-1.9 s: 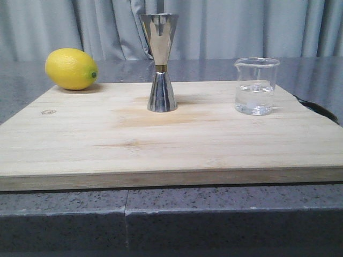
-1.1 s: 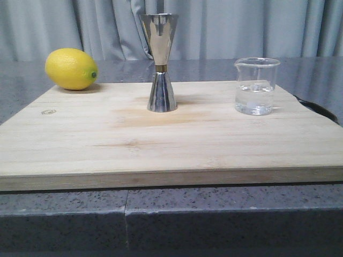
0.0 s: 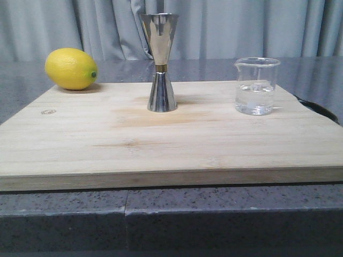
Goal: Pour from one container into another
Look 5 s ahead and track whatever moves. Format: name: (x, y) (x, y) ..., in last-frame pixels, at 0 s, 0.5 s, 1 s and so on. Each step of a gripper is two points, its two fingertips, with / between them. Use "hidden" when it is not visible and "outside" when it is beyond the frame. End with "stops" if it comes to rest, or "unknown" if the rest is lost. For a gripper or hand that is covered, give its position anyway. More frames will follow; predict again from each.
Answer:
robot's left gripper: outside outside outside outside outside outside (29, 23)/(42, 18) (82, 59)/(89, 56) (131, 70)/(139, 75) (177, 63)/(185, 69) (182, 57)/(186, 60)

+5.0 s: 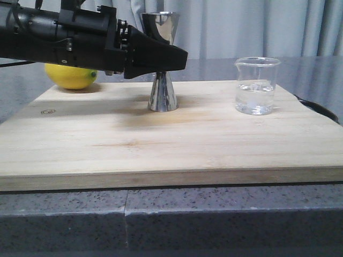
steel double-cone jigger: (161, 62) (164, 44) (167, 42) stops
small clear glass beaker: (257, 86) (257, 86) (257, 86) (257, 86) (257, 86) (257, 86) (256, 86) (255, 86) (250, 48) hidden hidden
robot's left gripper: (182, 57)/(186, 60) (185, 37)/(190, 38) (188, 35)/(193, 36) stops
robot's right gripper: outside outside outside outside (264, 14)/(304, 10) (242, 86)/(279, 73) (222, 97)/(257, 84) (225, 100)/(252, 91) (231, 76)/(256, 70) outside outside

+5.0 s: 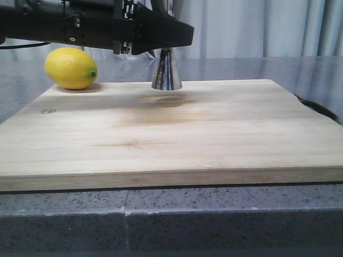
robot's right gripper: outside outside outside outside outside outside outside outside outside outside (281, 14)/(306, 9)

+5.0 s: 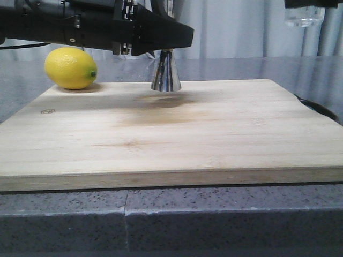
steel double-cone jigger: (166, 43) (166, 43) (166, 43) (166, 43) (166, 43) (166, 43) (166, 43) (167, 43) (164, 46) (160, 53) (159, 52)
small clear glass beaker: (305, 6) (272, 55) (262, 74) stops
robot's left gripper: (188, 36)/(193, 37) (188, 36)/(193, 37) (188, 36)/(193, 37) (188, 36)/(193, 37) (188, 36)/(193, 37) (188, 36)/(193, 37) (188, 36)/(193, 37) (188, 36)/(193, 36) (187, 41)/(191, 40) (182, 47)/(187, 47) (182, 43)/(186, 45)
robot's right gripper: (281, 14)/(306, 9) (250, 67)/(272, 62) (239, 86)/(260, 81) (234, 97)/(266, 87) (268, 93)/(308, 83) outside outside stops

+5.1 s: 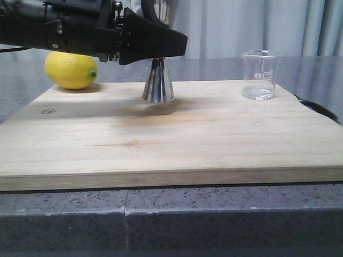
steel double-cone jigger: (159, 51) (161, 62) (159, 63) (157, 64) stops
robot's left gripper: (182, 43)/(186, 45) (182, 55)/(186, 58) (181, 53)/(189, 58) (140, 41)/(151, 50) outside outside stops

